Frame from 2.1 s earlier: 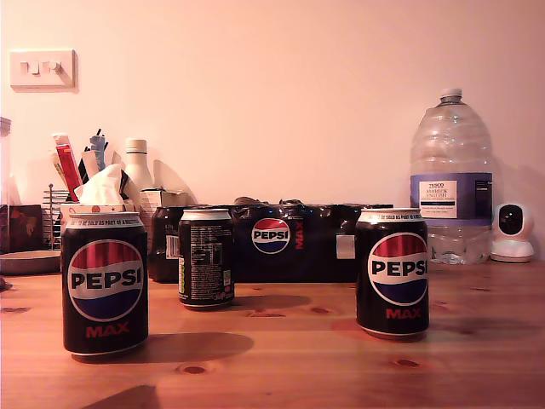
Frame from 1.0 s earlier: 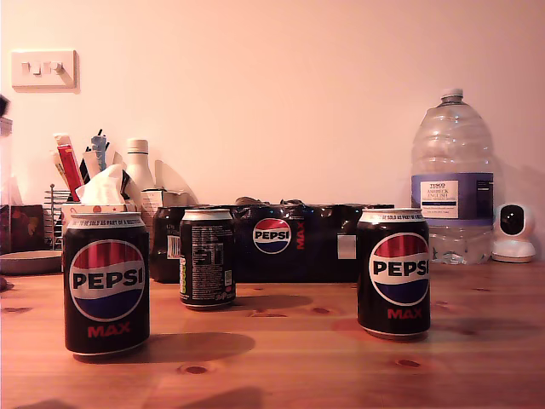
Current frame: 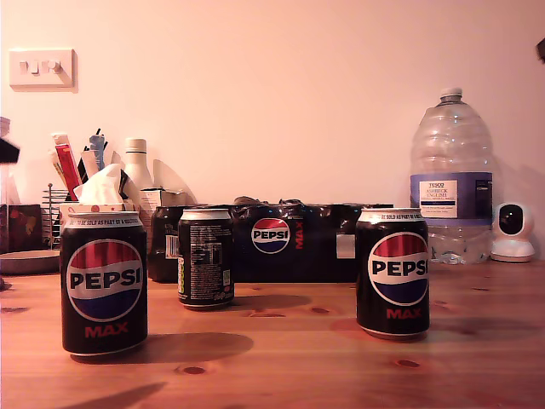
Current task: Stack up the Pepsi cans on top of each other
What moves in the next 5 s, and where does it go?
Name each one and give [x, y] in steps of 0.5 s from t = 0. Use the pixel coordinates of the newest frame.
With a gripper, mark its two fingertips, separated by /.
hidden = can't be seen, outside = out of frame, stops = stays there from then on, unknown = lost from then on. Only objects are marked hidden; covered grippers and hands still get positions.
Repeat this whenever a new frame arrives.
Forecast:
Pepsi Max can: [105, 285] [105, 285] [105, 285] [105, 285] [105, 285] [106, 284] [110, 284] [113, 285] stops
Pepsi Max can: [393, 273] [393, 273] [393, 273] [393, 273] [393, 273] [393, 273] [393, 273] [393, 273] [393, 273] [355, 281] [301, 294]
left gripper: [18, 156]/[7, 158] [34, 172]/[21, 174] [59, 203]/[41, 201] [85, 233]/[61, 227] [110, 264]/[81, 254] [138, 290]/[109, 273] [145, 292]/[121, 275] [148, 292]/[129, 276] [151, 293]/[137, 277] stops
right gripper: [536, 47]/[541, 58] [508, 83]/[513, 94] [500, 78]/[504, 89] [493, 73]/[496, 85] [485, 68]/[488, 80] [484, 136]/[488, 144] [465, 227]/[468, 232] [443, 260]/[446, 265] [416, 274]/[418, 280] [363, 284]/[366, 291] [320, 289]/[323, 297]

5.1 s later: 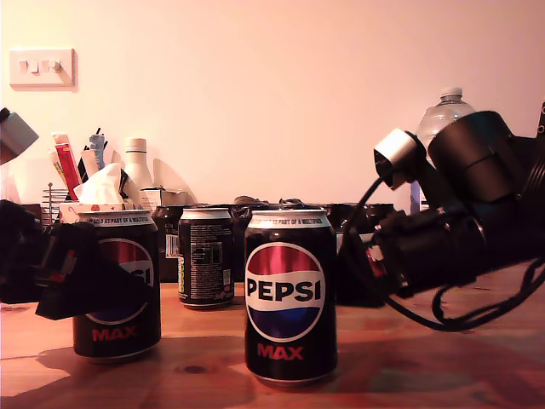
Pepsi Max can: [116, 285] [123, 274] [135, 220] [179, 116] [220, 103] [259, 115] [286, 123] [293, 124] [292, 124] [287, 125] [284, 126]
left gripper: [152, 293]/[139, 277] [160, 280]/[146, 266] [173, 228]/[158, 225] [212, 124]/[194, 142] [254, 111]/[232, 133] [295, 124]/[270, 144] [325, 133]/[296, 151] [333, 134]/[303, 152] [333, 135]/[303, 153] [329, 137]/[298, 156] [326, 138]/[296, 155]
right gripper: [312, 291]/[314, 298] [371, 261]/[374, 268] [395, 251]/[398, 258] [398, 249]/[400, 256] [398, 249]/[401, 256] [398, 249]/[401, 256] [399, 249]/[401, 256] [399, 249]/[401, 257] [399, 251]/[401, 259] stops

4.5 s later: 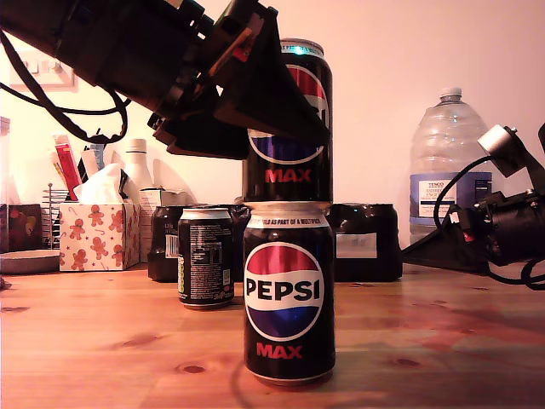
left gripper: [329, 137]/[298, 156] [326, 138]/[296, 155] [323, 138]/[293, 154] [322, 138]/[292, 153] [322, 135]/[289, 151] [332, 100]/[291, 122] [347, 63]/[301, 91] outside outside [194, 100]/[184, 85] [169, 170]/[138, 172]

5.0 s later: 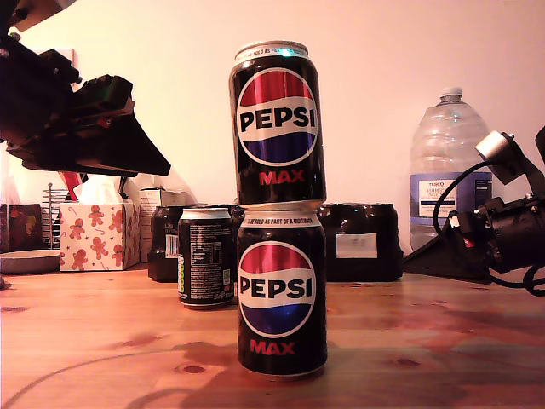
Pepsi Max can: [206, 258] [206, 258] [206, 258] [206, 258] [206, 258] [206, 258] [207, 258] [208, 257] [208, 257] [207, 257] [204, 241]
left gripper: [169, 170]/[138, 172] [180, 212]/[149, 210] [186, 243]/[155, 238] [188, 228]/[153, 226] [190, 239]/[154, 234] [192, 252]/[159, 245] [209, 256]/[177, 249] [227, 258]/[197, 251] [234, 258]/[209, 251] [235, 260]/[212, 253] [232, 247]/[208, 242]
right gripper: [400, 260]/[403, 268] [397, 255]/[399, 264] [399, 248]/[402, 256] [450, 174]/[452, 182] [479, 131]/[481, 139] [486, 138]/[489, 148] [490, 142]/[493, 155] [491, 139]/[494, 153] [491, 139]/[494, 153] [493, 143]/[495, 157] [495, 153]/[498, 166]

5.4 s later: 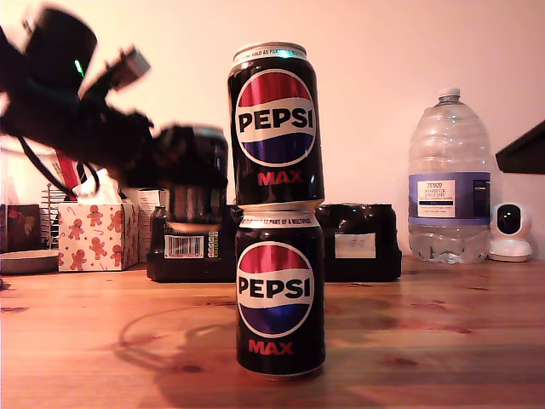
Pepsi Max can: [198, 179] [184, 134] [179, 83] [185, 48] [205, 33] [205, 10] [229, 4] [245, 3] [258, 4] [263, 5] [267, 6]
left gripper: [227, 183]/[203, 187] [215, 139]/[189, 149] [212, 85]/[186, 100] [221, 42]/[194, 63] [242, 28]/[214, 51] [241, 0]/[213, 22] [264, 0]/[237, 0] [281, 0]/[250, 0] [297, 0]/[267, 7] [302, 0]/[272, 8] [305, 0]/[276, 13]
right gripper: [496, 156]/[499, 170] [509, 195]/[515, 210] outside outside outside outside outside outside outside outside outside

